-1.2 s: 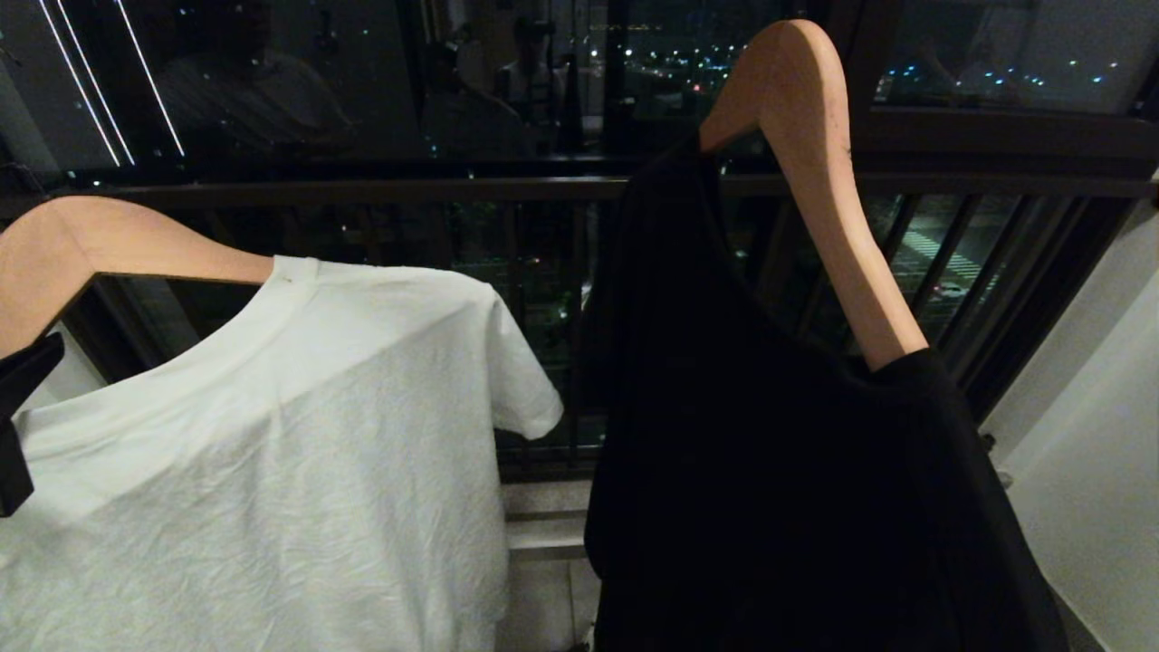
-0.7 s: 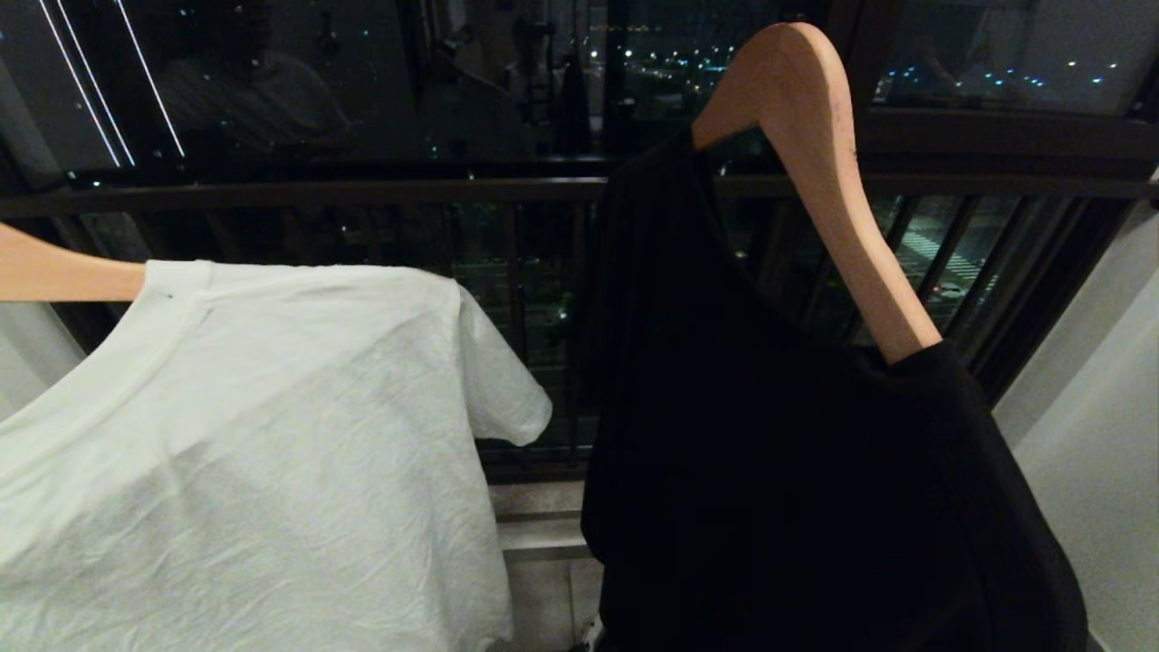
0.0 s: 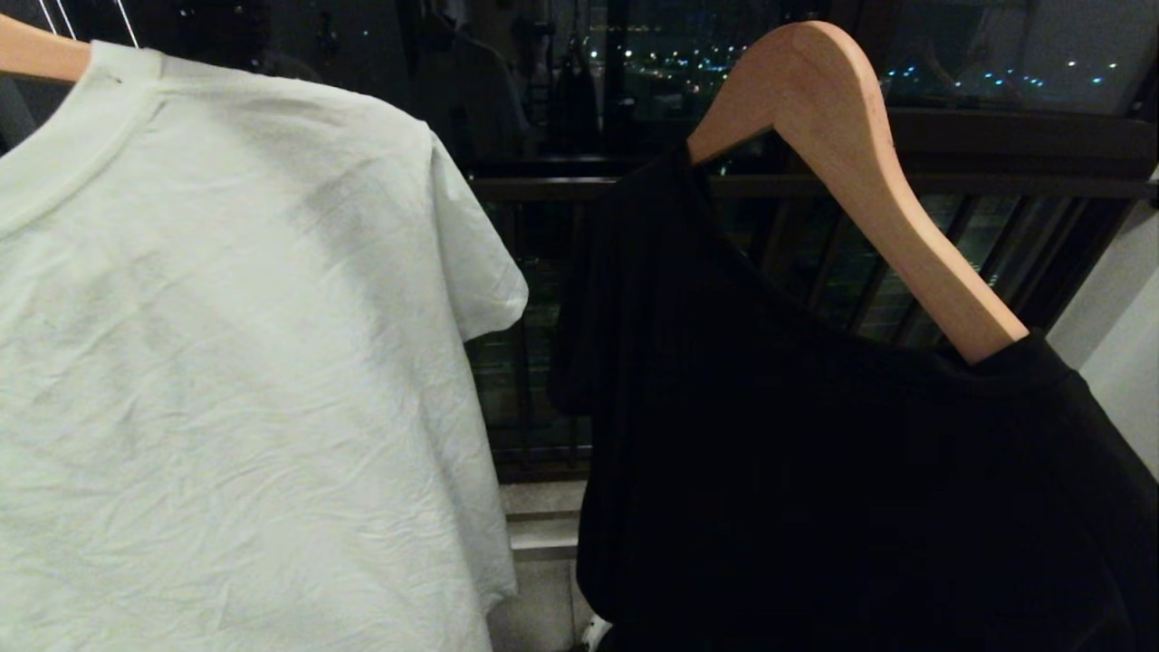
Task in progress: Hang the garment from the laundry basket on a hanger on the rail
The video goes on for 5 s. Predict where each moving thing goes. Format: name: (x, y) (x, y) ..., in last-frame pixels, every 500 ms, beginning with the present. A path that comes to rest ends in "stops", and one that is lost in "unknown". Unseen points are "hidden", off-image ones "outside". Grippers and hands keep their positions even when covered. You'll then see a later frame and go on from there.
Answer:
white T-shirt: (226, 371) (223, 387) (221, 399) (224, 402) (216, 421) (185, 426) (188, 420) (182, 420) (177, 420) (175, 419) (170, 426)
wooden hanger: (4, 54) (11, 81) (17, 100) (18, 103) (26, 133) (18, 150) stops

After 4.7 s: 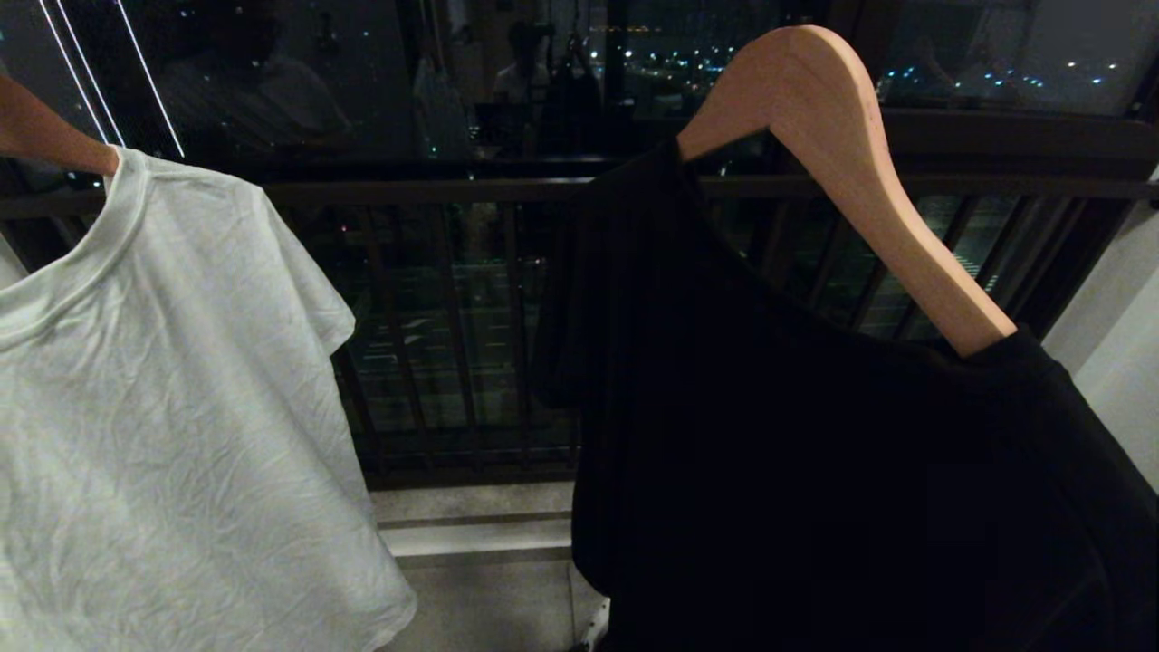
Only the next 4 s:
white T-shirt: (177, 417) (173, 432) (203, 435) (256, 418) (308, 401) (321, 392) (322, 388) (360, 381) (398, 374)
wooden hanger: (22, 138) (30, 151) (109, 145) (162, 137) (216, 130) (228, 127) (232, 126) (285, 123) (339, 121)

